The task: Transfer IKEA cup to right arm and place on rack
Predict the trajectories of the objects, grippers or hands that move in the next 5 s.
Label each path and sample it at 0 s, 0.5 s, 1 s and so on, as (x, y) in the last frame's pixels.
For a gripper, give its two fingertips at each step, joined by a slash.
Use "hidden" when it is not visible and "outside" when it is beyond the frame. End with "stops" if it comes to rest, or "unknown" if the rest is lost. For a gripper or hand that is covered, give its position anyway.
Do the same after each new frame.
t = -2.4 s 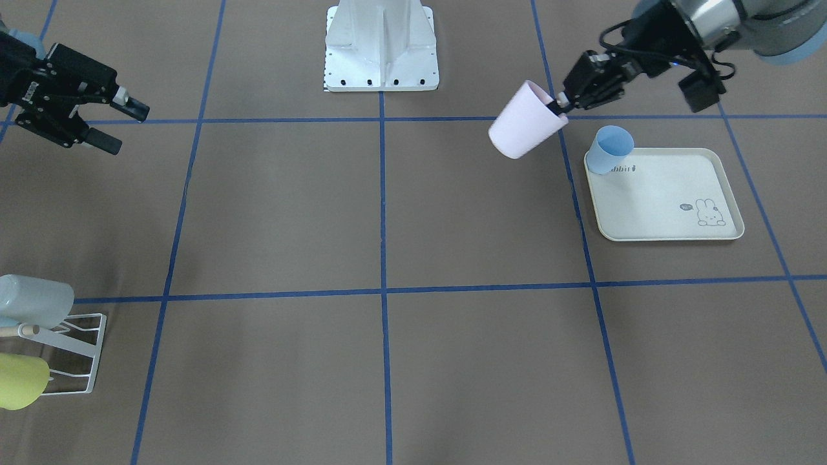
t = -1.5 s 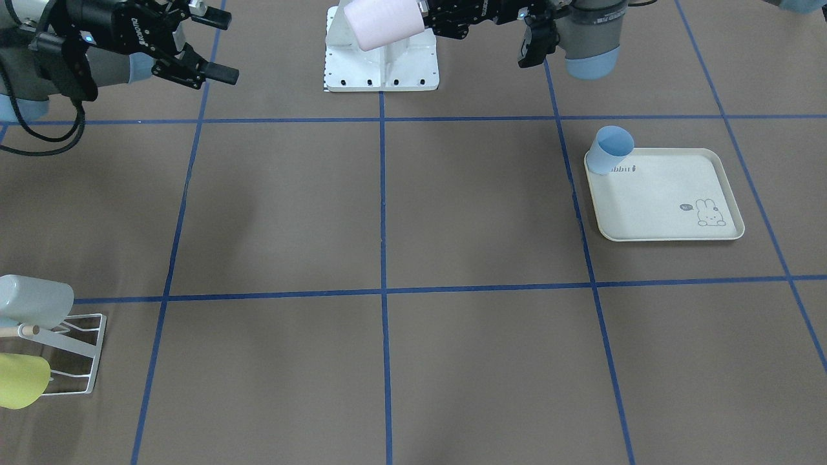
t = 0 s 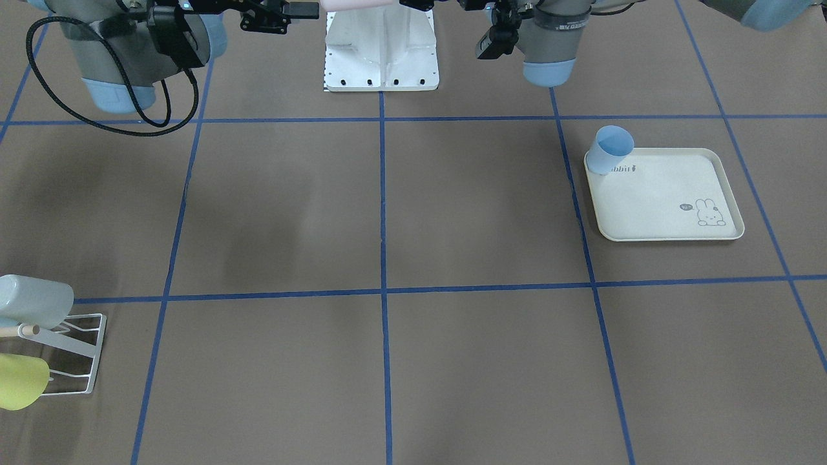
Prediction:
pale pink cup: (359, 0) hidden hidden hidden hidden hidden hidden hidden (54, 363) hidden hidden
robot's left gripper: outside outside outside outside outside (390, 18)/outside (485, 108)/(488, 82) (581, 182)/(556, 165) (638, 206)/(603, 193) (659, 208)/(621, 197) (660, 207)/(623, 197)
robot's right gripper: outside/(319, 11) outside/(322, 8) outside/(326, 3) outside outside outside/(332, 3) (316, 72)/(311, 108) (229, 214)/(197, 239) (72, 342)/(22, 353) outside outside

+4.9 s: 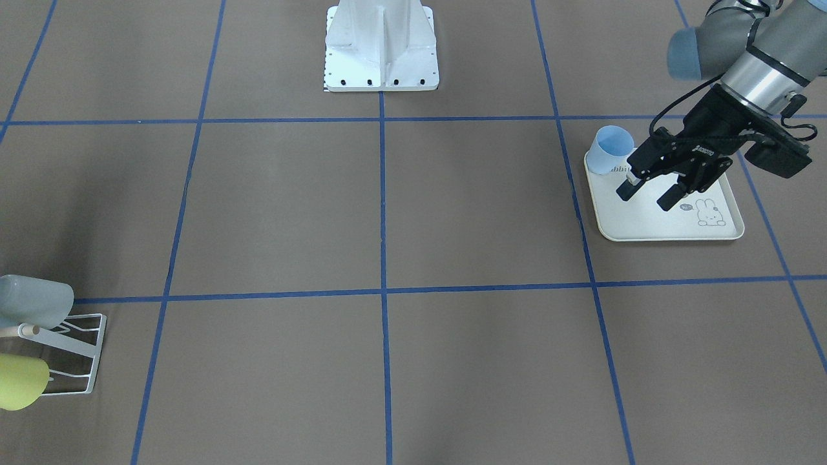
robot's left gripper: (660, 207)/(623, 197) (660, 206)/(622, 196) (659, 206)/(622, 196) (659, 206)/(621, 195) (659, 205)/(621, 194) (658, 203)/(621, 192) (660, 202)/(623, 192) (673, 192)/(633, 187) (665, 163)/(626, 162) (659, 147)/(620, 147) (648, 144)/(615, 144)

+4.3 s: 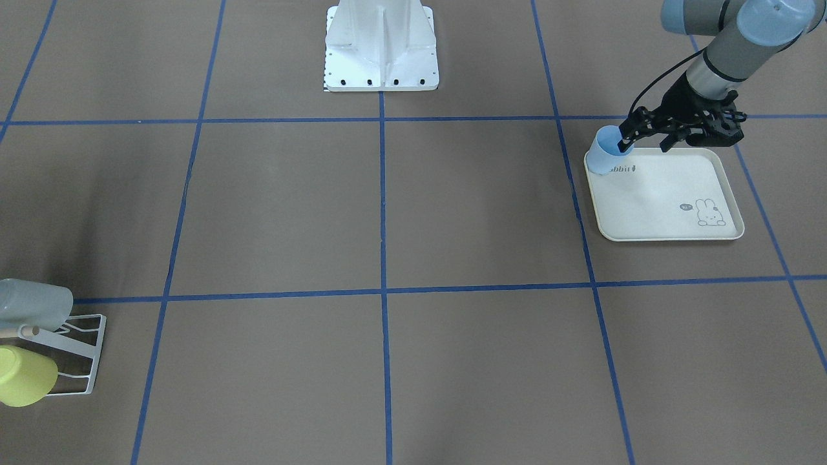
light blue cup: (609, 150) (607, 148) (605, 147) (598, 146) (572, 146) (521, 143) (483, 119) (451, 88) (431, 41) (413, 0) (407, 0)
robot's left gripper: (661, 150)/(622, 150) (653, 144)/(616, 144) (640, 144)/(616, 144) (619, 143)/(617, 143) (597, 144)/(596, 144) (537, 140)/(536, 140) (482, 128)/(481, 127) (464, 85)/(464, 85) (427, 14)/(427, 14) outside outside
robot's right gripper: outside outside (6, 254)/outside (56, 224)/(7, 238) (131, 201)/(91, 216) (207, 158)/(180, 181) (285, 88)/(274, 124) (350, 11)/(343, 54) outside/(360, 29) outside/(370, 6) outside

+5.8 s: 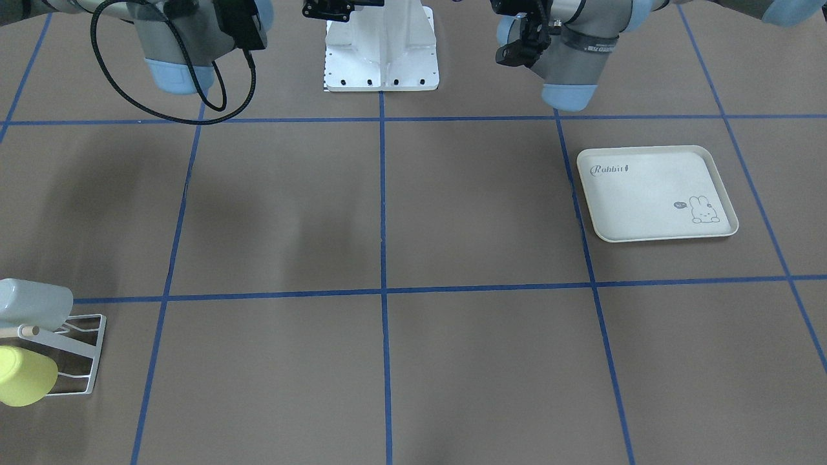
light blue cup: hidden hidden hidden hidden (388, 12) (301, 119) (214, 225) hidden hidden hidden hidden
robot's left gripper: outside outside outside outside outside (444, 57)/(458, 27) (505, 134)/(507, 104) (573, 186)/(560, 166) (638, 215)/(607, 207) (698, 210)/(650, 208) (712, 206)/(662, 204)
robot's right gripper: outside outside outside outside outside/(382, 31) (324, 111)/(314, 150) (232, 211)/(206, 243) (111, 280)/(67, 305) outside outside outside

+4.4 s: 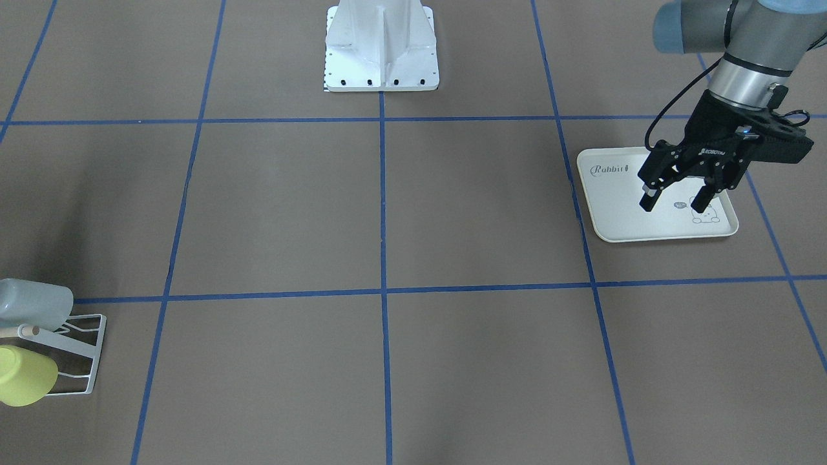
robot's left gripper: (693, 211)/(646, 209) (711, 206)/(661, 205) (710, 205)/(660, 204) (708, 206)/(659, 204) (706, 206)/(656, 205) (709, 206)/(659, 205) (739, 201)/(686, 199) (804, 181)/(750, 177) outside/(815, 168) outside outside

